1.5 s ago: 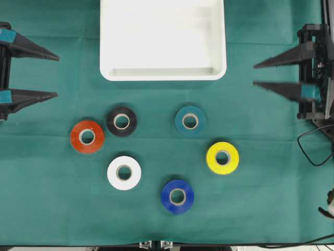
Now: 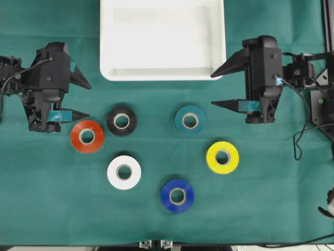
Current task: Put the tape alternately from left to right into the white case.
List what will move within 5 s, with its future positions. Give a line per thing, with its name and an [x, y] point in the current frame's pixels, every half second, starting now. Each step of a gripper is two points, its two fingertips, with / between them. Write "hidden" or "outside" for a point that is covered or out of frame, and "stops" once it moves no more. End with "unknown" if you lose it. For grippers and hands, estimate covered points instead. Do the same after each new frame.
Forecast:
teal tape roll: [190, 121] [190, 121] [190, 121] [190, 121] [190, 121] [190, 121] [190, 120] [189, 118] [189, 114] [189, 88] [192, 44]
robot's right gripper: [214, 106]/[214, 73] [211, 108]/[211, 76] [210, 117]/[210, 85] [202, 139]/[202, 108] [197, 142]/[197, 113] [193, 143]/[194, 114] [190, 144]/[190, 117] [189, 134]/[189, 124] [189, 132]/[189, 122] [188, 106]/[188, 96] [189, 59]/[191, 49]

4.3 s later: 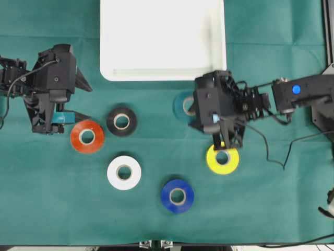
teal tape roll: [188, 106] [191, 56] [194, 36] [197, 25] [200, 14] [197, 15] [194, 18] [192, 20] stops
robot's right gripper: [190, 125]/[190, 115] [189, 71]/[190, 61] [192, 43]/[194, 34] [193, 31]/[197, 22] [193, 25]/[197, 17] [191, 31]/[199, 11] [190, 33]/[200, 9] [187, 40]/[196, 15] [190, 77]/[194, 49] [194, 108]/[193, 79] [201, 124]/[200, 96]

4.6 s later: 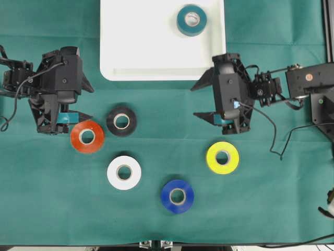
black tape roll: [122, 121] [122, 121] [122, 121] [122, 121] [122, 121] [122, 121] hidden hidden hidden hidden [142, 99]
robot's left gripper: [95, 86]/[92, 122] [95, 86]/[93, 122] [94, 96]/[92, 131] [110, 109]/[108, 144] [124, 119]/[121, 153] [125, 119]/[123, 151] [128, 115]/[125, 147] [128, 125]/[127, 137] [126, 129]/[126, 131] [135, 137]/[134, 139] [145, 108]/[145, 111]
robot's right gripper: [196, 116]/[194, 87] [202, 124]/[201, 96] stops

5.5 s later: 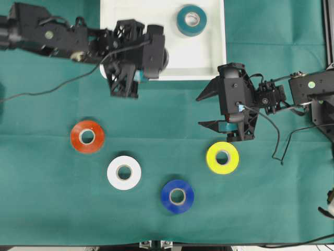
black tape roll: [153, 58] hidden hidden hidden hidden hidden [161, 47] stops
robot's left gripper: [156, 68]/[156, 70] [169, 57]/[169, 59] [168, 55]/[168, 57] [169, 42]/[167, 70] [170, 44]/[168, 70] [167, 53]/[164, 80] [156, 83]/[150, 110] [147, 103]/[141, 129] [134, 105]/[130, 132] stops
robot's right gripper: [201, 126]/[199, 98] [202, 126]/[200, 98] [202, 126]/[200, 98] [202, 127]/[200, 98] [203, 127]/[201, 99] [203, 127]/[201, 99] [203, 127]/[201, 99] [203, 127]/[201, 99] [203, 127]/[201, 99] [203, 128]/[201, 100] [206, 157]/[201, 128]

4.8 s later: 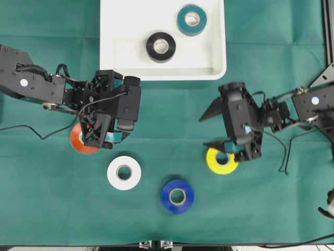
blue tape roll: [177, 196] [177, 196] [177, 196] [177, 196] [177, 196] [177, 195] [179, 186] [182, 166] [176, 129] [171, 94] [169, 56]
robot's right gripper: [206, 146]/[202, 117] [203, 172]/[197, 144] [187, 184]/[182, 155] [179, 200]/[174, 172] [175, 197]/[172, 170] [173, 192]/[171, 176] [173, 189]/[171, 178] [180, 165]/[179, 153] [172, 125]/[173, 113] [169, 89]/[171, 77] [167, 50]/[170, 39]

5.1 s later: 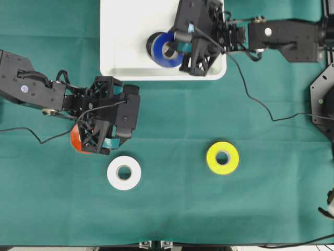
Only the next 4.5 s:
blue tape roll: [169, 50] [168, 25] [166, 19] [164, 14] [162, 16] stops
robot's right gripper: [168, 43]/[172, 33] [166, 17]/[171, 8] [163, 9]/[168, 0] [164, 7]/outside [161, 12]/outside [160, 14]/outside [165, 23]/outside [174, 54]/[182, 27] [182, 93]/[184, 64] [189, 112]/[189, 83]

